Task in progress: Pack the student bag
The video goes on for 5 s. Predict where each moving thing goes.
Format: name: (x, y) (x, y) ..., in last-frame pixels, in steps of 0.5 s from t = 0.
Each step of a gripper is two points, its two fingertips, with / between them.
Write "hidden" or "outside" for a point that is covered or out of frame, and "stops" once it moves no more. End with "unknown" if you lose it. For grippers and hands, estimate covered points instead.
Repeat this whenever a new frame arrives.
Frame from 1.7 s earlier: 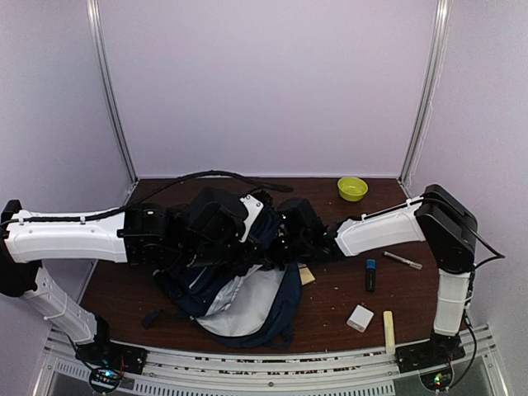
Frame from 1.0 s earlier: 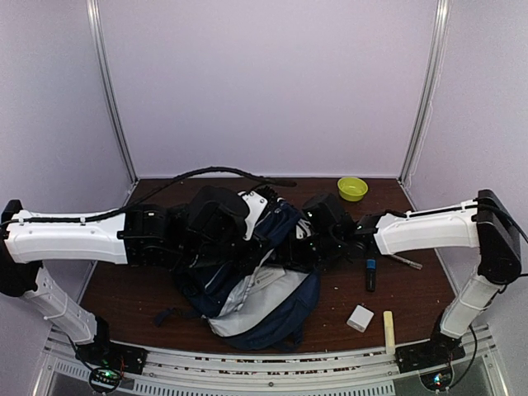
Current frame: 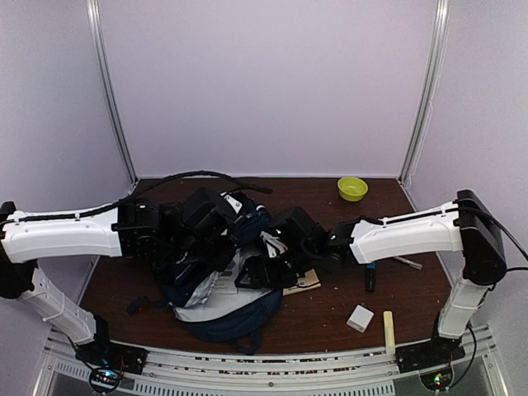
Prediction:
navy blue backpack: (217, 271) (203, 264) (196, 261) stops
yellow paperback book: (290, 265) (290, 265) (290, 265) (290, 265) (290, 265) (290, 265) (293, 267) (298, 259) (308, 237) (313, 216) (320, 185)
left gripper: (221, 268)/(224, 266) (214, 283)/(223, 273) (236, 288)/(246, 273) (281, 284)/(285, 270) (290, 273)/(290, 262) (297, 277)/(297, 269) (302, 274)/(300, 278) (295, 277)/(294, 279) (306, 257)/(304, 260) (311, 236)/(310, 238) (318, 207)/(316, 209)
right gripper: (235, 284)/(239, 269) (277, 263)/(281, 253) (307, 250)/(310, 244) (305, 255)/(308, 248) (297, 262)/(300, 256) (296, 266)/(298, 260) (299, 268)/(302, 263) (305, 271)/(308, 266) (318, 260)/(321, 258) (328, 240)/(332, 242) (339, 219)/(344, 222)

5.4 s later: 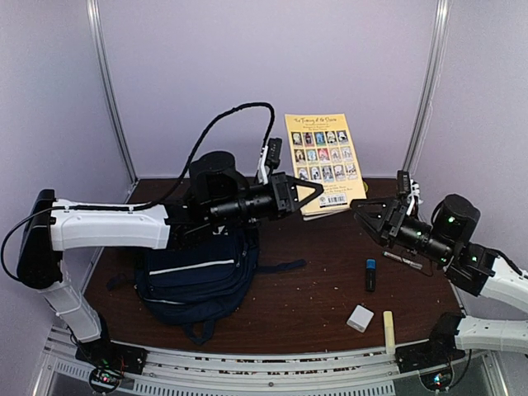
navy blue backpack: (196, 261) (196, 261) (196, 261) (196, 261) (196, 261) (197, 261) (205, 261) (233, 266) (239, 267) stops
yellow paperback book: (325, 166) (331, 164) (338, 163) (348, 170) (355, 182) (360, 191) (365, 199) (387, 203) (387, 208) stops
left gripper: (323, 189)/(322, 191) (330, 189)/(328, 191) (334, 192)/(330, 192) (293, 238)/(293, 232) (243, 287)/(248, 280) (223, 305)/(228, 302) (240, 290)/(243, 289) (278, 283)/(282, 281) (275, 287)/(286, 280) (274, 304)/(283, 300) (275, 305)/(280, 302)
right gripper: (350, 204)/(356, 210) (346, 193)/(351, 197) (347, 189)/(350, 192) (355, 195)/(358, 198) (361, 206)/(364, 209) (366, 216)/(368, 218) (370, 222)/(373, 225) (390, 227)/(393, 229) (390, 231)/(393, 234) stops

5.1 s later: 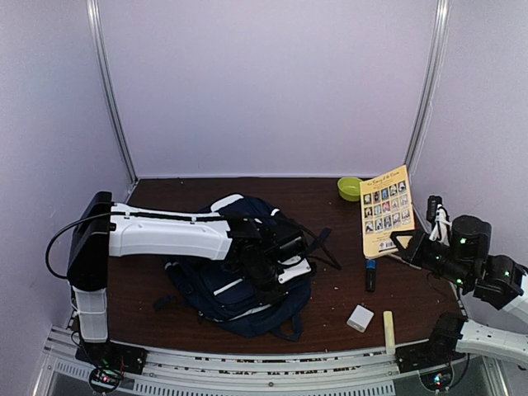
navy blue backpack: (239, 267) (239, 267) (238, 265) (235, 260) (234, 260) (235, 261) (236, 261) (238, 262) (239, 263) (245, 253) (248, 250)
yellow paperback book: (387, 212) (389, 216) (366, 235) (324, 272) (281, 277) (252, 262) (252, 259) (260, 261) (268, 262) hidden hidden
left gripper: (275, 304)/(280, 302) (276, 303)/(280, 301) (270, 281)/(274, 279) (259, 253)/(262, 251) (247, 249)/(250, 248) (239, 251)/(242, 249) (244, 251)/(247, 250) (252, 252)/(255, 251) (260, 253)/(263, 251) (285, 230)/(291, 219) (269, 238)/(279, 223)
right gripper: (390, 235)/(393, 238) (393, 238)/(395, 241) (375, 254)/(377, 257) (341, 285)/(343, 288) (297, 288)/(300, 290) (259, 268)/(261, 270) (258, 259)/(261, 259) (268, 255)/(272, 252) (278, 252)/(283, 245) (317, 257)/(321, 251) (319, 267)/(321, 260)

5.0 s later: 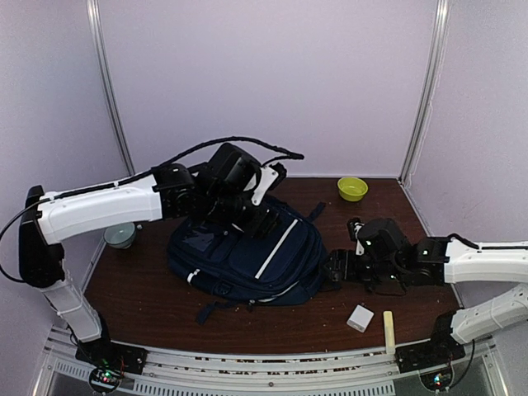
navy blue backpack: (248, 250) (248, 250) (248, 250) (248, 250) (248, 250) (248, 250) (250, 249) (260, 249) (265, 251) (258, 252) (256, 252)
left gripper: (269, 238)/(279, 223) (223, 293)/(234, 279) (198, 268)/(205, 254) (191, 275)/(197, 262) (189, 279)/(193, 266) (193, 277)/(195, 271) (200, 275)/(201, 271) (222, 291)/(223, 287) (252, 307)/(254, 303) (266, 304)/(267, 299) (261, 305)/(262, 300)
right gripper: (318, 267)/(321, 260) (293, 271)/(296, 262) (230, 306)/(234, 298) (218, 308)/(222, 302) (217, 302)/(221, 297) (220, 300)/(224, 297) (231, 300)/(234, 296) (261, 297)/(264, 294) (284, 295)/(286, 292) (289, 299)/(290, 295) (294, 292)/(295, 288)

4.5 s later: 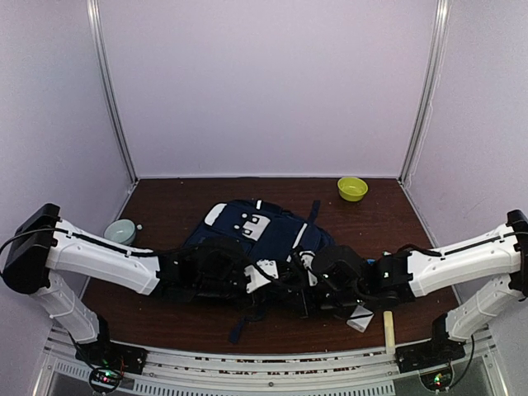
navy blue backpack: (258, 252) (256, 252) (253, 252) (251, 254) (252, 257) (252, 260) (252, 260) (250, 261) (246, 264) (243, 266) (239, 268)
left gripper: (266, 304)/(267, 299) (261, 305)/(262, 300) (254, 305)/(256, 301) (247, 307)/(248, 303) (248, 309)/(250, 305) (261, 307)/(263, 303) (258, 304)/(260, 300) (239, 307)/(241, 303) (236, 315)/(238, 312) (231, 320)/(234, 315) (213, 319)/(217, 309)
right gripper: (289, 299)/(290, 295) (294, 292)/(295, 288) (300, 285)/(302, 282) (303, 286)/(305, 283) (305, 294)/(307, 290) (294, 300)/(296, 296) (295, 296)/(297, 293) (312, 284)/(314, 280) (333, 278)/(336, 275) (322, 288)/(324, 283) (297, 275)/(298, 268)

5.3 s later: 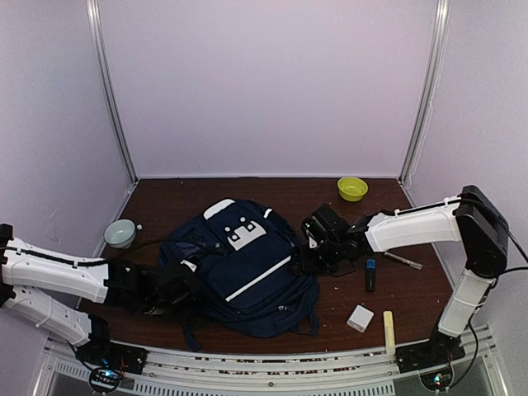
navy blue backpack: (239, 268) (243, 269) (247, 270) (248, 271) (248, 271) (247, 269) (248, 266) (251, 264) (254, 261) (255, 258) (254, 256)
left gripper: (203, 314)/(206, 301) (203, 300)/(206, 290) (203, 286)/(205, 278) (226, 293)/(230, 285) (245, 309)/(251, 303) (247, 313)/(250, 310) (247, 304)/(250, 301) (248, 288)/(251, 285) (249, 272)/(252, 270) (249, 264)/(253, 261) (250, 258)/(253, 256)
right gripper: (289, 266)/(290, 261) (288, 274)/(290, 269) (287, 282)/(289, 276) (302, 287)/(305, 281) (314, 288)/(316, 282) (314, 288)/(317, 282) (304, 296)/(307, 290) (286, 311)/(289, 303) (267, 326)/(272, 317) (264, 327)/(269, 319) (267, 324)/(271, 318)

